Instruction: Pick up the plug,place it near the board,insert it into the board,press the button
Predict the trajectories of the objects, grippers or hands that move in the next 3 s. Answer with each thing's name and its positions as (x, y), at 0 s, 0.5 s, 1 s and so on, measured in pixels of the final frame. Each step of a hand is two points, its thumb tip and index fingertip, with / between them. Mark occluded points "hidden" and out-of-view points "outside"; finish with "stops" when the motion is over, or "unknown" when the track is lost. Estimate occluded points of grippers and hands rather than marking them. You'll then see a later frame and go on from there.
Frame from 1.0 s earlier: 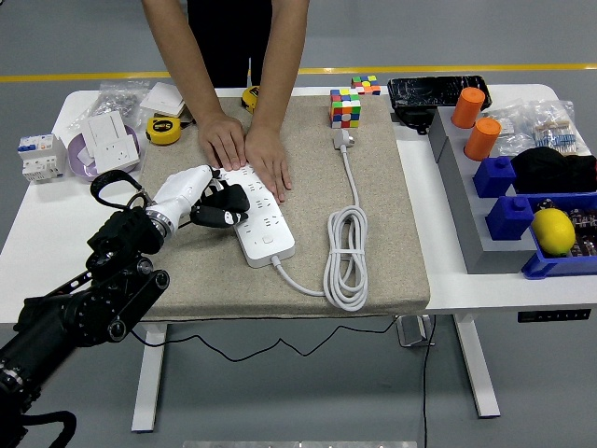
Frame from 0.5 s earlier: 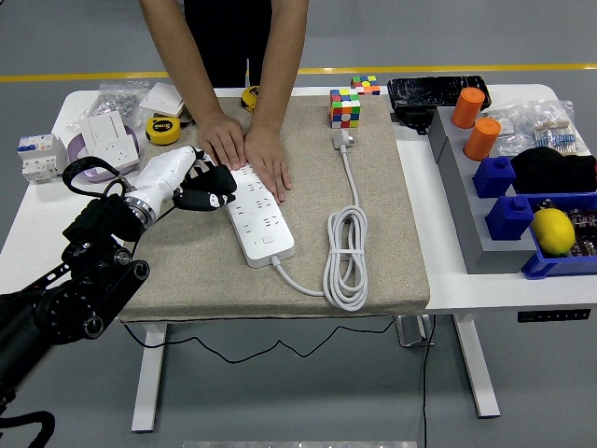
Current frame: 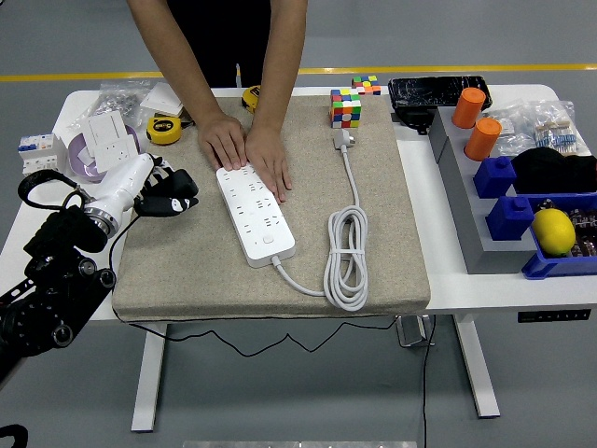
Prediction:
black power adapter plug: (174, 189) (174, 212) (175, 224) stops
white and black robot hand: (197, 202)/(173, 172) (196, 220)/(177, 190) (202, 219)/(185, 176) (157, 130)/(143, 91) (61, 60)/(58, 34) (19, 140)/(21, 115) (19, 166)/(19, 149)
human hand on the left: (243, 140)/(244, 164) (244, 140)/(245, 164) (244, 139)/(245, 161) (233, 85)/(231, 99) (215, 4)/(209, 12) outside outside
human hand on the right: (253, 168)/(278, 202) (253, 168)/(278, 201) (265, 108)/(285, 128) (310, 17)/(320, 19) (352, 16)/(360, 21) outside outside

